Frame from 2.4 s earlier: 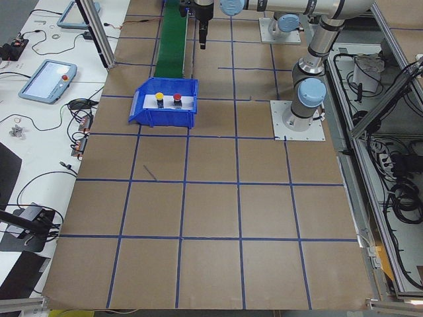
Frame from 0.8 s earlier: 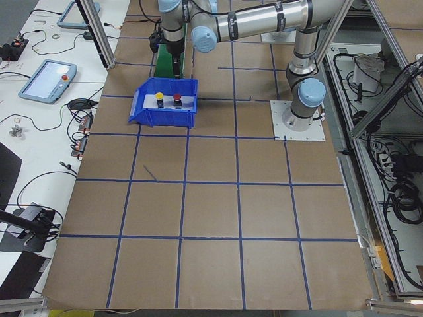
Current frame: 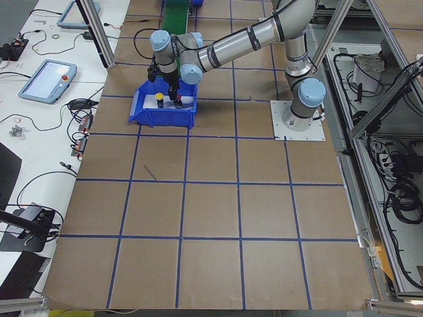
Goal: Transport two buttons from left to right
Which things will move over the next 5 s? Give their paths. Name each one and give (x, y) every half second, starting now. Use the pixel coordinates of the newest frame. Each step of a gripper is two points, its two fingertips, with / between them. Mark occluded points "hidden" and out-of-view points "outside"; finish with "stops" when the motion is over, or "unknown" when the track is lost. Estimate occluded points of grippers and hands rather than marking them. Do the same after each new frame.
red push button: (177, 101) (174, 97) (171, 93) (169, 85) (168, 73) (167, 69) (167, 71) (168, 71) (168, 69) (169, 68) hidden
robot's left gripper: (177, 103)/(179, 91) (178, 103)/(179, 96) (174, 99)/(175, 93) (168, 76)/(169, 70) (168, 64)/(168, 58) (167, 71)/(168, 66) (169, 73)/(169, 68) (169, 72)/(169, 63) (163, 74)/(164, 62) (162, 95)/(163, 83) (162, 103)/(163, 92)

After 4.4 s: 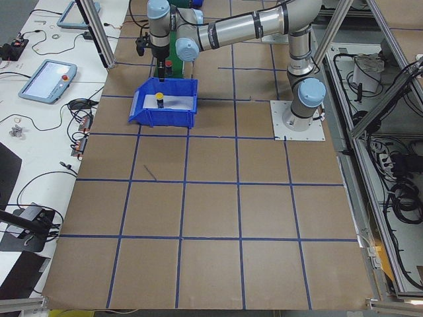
red push button: (169, 68) hidden hidden hidden hidden hidden (170, 58) (170, 56) (170, 54) stops
yellow push button: (160, 100) (160, 100) (160, 100) (160, 100) (159, 98) (158, 97) (168, 80) (201, 53) (204, 51) (206, 49) (192, 54)
robot's left gripper: (162, 93)/(163, 81) (162, 103)/(163, 91) (161, 105)/(162, 92) (159, 107)/(160, 95) (160, 106)/(160, 96) (159, 101)/(159, 96) (167, 83)/(167, 78) (201, 55)/(201, 50) (207, 51)/(207, 46) (207, 51)/(207, 46) (197, 53)/(197, 48)

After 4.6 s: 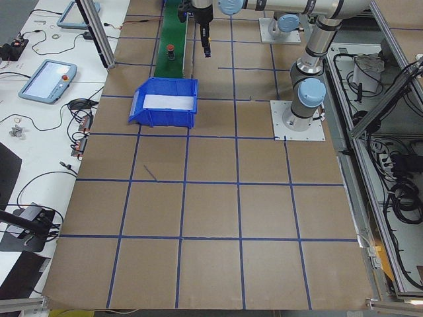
red push button: (171, 52) (171, 51) (171, 50) (171, 49) hidden hidden (172, 42) (172, 41) (172, 39) stops
yellow push button: (207, 49) (189, 55) (172, 61) (164, 65) (165, 68) (166, 70) (166, 70) (167, 69) (167, 67) (168, 65) (168, 63)
robot's left gripper: (207, 51)/(207, 46) (192, 53)/(192, 48) (169, 61)/(169, 56) (161, 70)/(162, 65) (165, 74)/(165, 70) (166, 76)/(167, 67) (172, 64)/(173, 51) (196, 55)/(196, 43) (209, 56)/(208, 43) (209, 54)/(209, 41) (210, 52)/(210, 39)

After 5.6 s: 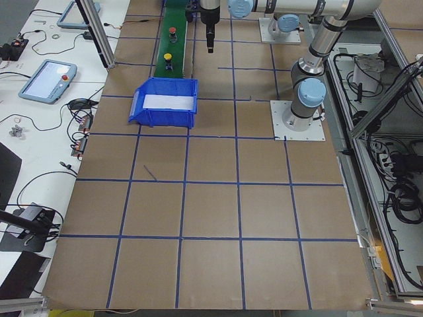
red push button: (172, 35) (173, 33) (173, 32) (173, 30) (173, 29) (173, 27) (174, 26) (174, 25) (174, 24) stops
yellow push button: (168, 61) (168, 60) (168, 58) (169, 56) (169, 55) (169, 53) (169, 52) (170, 49) (170, 48) stops

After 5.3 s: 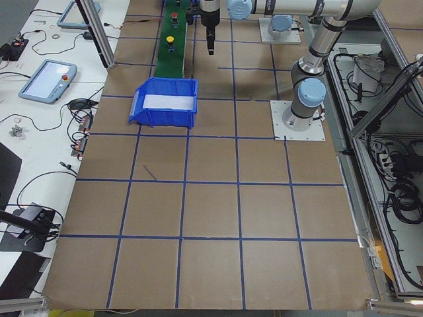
red push button: (174, 20) (175, 19) (175, 17) (175, 16) (175, 15) (175, 14) (175, 13) (176, 12) (176, 11) hidden hidden
yellow push button: (171, 44) (171, 43) (171, 42) (171, 40) (171, 39) (171, 37) (171, 36) (172, 34) (172, 32) stops
robot's right gripper: (179, 6)/outside (178, 7)/outside (177, 5)/outside (177, 4)/outside (177, 2)/outside (178, 3)/outside (177, 4)/outside (177, 8)/(177, 1) (177, 10)/(177, 4) (176, 9)/(176, 6) outside

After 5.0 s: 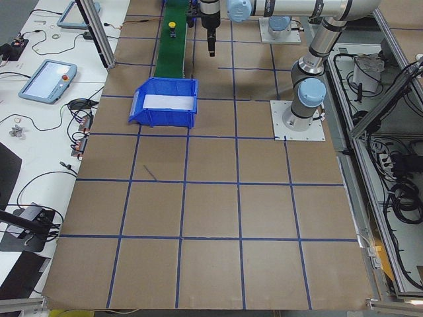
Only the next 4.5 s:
yellow push button: (172, 30) (172, 28) (172, 27) (173, 26) (173, 24) (173, 23) (173, 22) (174, 21) stops

